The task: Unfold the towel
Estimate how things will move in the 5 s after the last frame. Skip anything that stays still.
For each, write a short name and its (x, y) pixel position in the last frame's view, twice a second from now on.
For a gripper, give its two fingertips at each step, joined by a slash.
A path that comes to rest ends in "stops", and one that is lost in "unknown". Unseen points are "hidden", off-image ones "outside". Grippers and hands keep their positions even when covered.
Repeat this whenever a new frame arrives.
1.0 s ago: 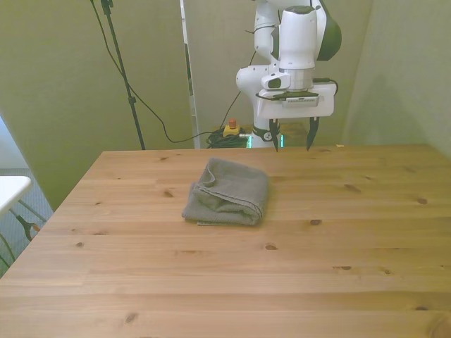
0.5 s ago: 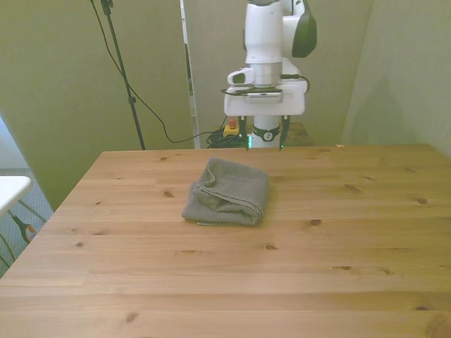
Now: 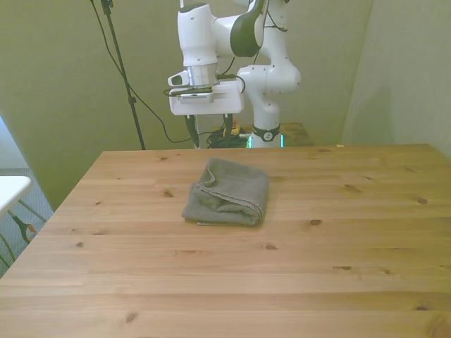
grey towel: (228, 194) (228, 194) (228, 194) (228, 194) (229, 194) (231, 194) (236, 194) (253, 194) (265, 199) (269, 201) (267, 203)
gripper: (200, 144)/(226, 144) (190, 157)/(214, 154) (201, 170)/(226, 162) (206, 176)/(231, 168) (208, 177)/(233, 168) (213, 174)/(226, 170) (237, 164)/(242, 163) (288, 159)/(293, 157) (316, 171)/(316, 171) (316, 175)/(322, 172) (287, 162)/(308, 159)

